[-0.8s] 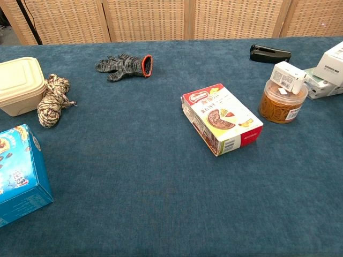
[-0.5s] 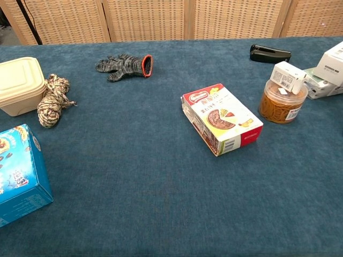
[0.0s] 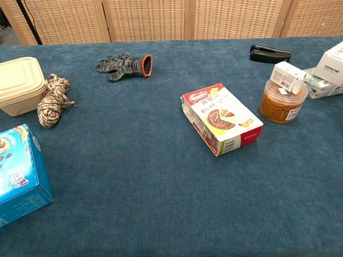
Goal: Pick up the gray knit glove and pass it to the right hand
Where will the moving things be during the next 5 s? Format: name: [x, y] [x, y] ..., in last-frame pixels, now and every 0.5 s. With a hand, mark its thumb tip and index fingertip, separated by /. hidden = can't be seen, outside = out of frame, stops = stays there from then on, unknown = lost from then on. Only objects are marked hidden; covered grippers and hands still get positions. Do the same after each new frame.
gray knit glove with orange cuff: [125, 67] [125, 67] [125, 67] [127, 68] [128, 76] [129, 80] [130, 80] [130, 80] [130, 80] [130, 76] [127, 61]
left robot hand: outside [52, 69]/[80, 21] [100, 73]/[116, 39] [117, 97]/[132, 65] [103, 112]/[135, 83] [89, 98]/[131, 66] [97, 84]/[132, 49] [111, 90]/[139, 56] [118, 98]/[145, 66] [117, 85]/[136, 65] [111, 66]/[130, 49]

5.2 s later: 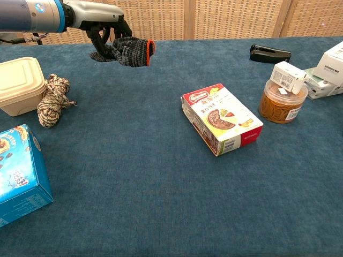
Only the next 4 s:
gray knit glove with orange cuff: [126, 52] [139, 47] [175, 53] [199, 58] [209, 62] [212, 59] [213, 57] [219, 54] [221, 51]
left robot hand: [107, 57]/[129, 40] [114, 51]/[143, 32] [149, 58]/[179, 37] [175, 65]/[202, 42] [184, 71]/[213, 46] [189, 68]/[215, 42] [190, 65]/[217, 39] [196, 61]/[222, 33] [201, 58]/[227, 29]
right robot hand: outside [342, 104]/[330, 39] [336, 128]/[279, 61] [308, 135]/[250, 70] [302, 134]/[247, 73] [303, 131]/[251, 73] [300, 131]/[251, 72] [294, 133]/[246, 65] [289, 135]/[242, 65]

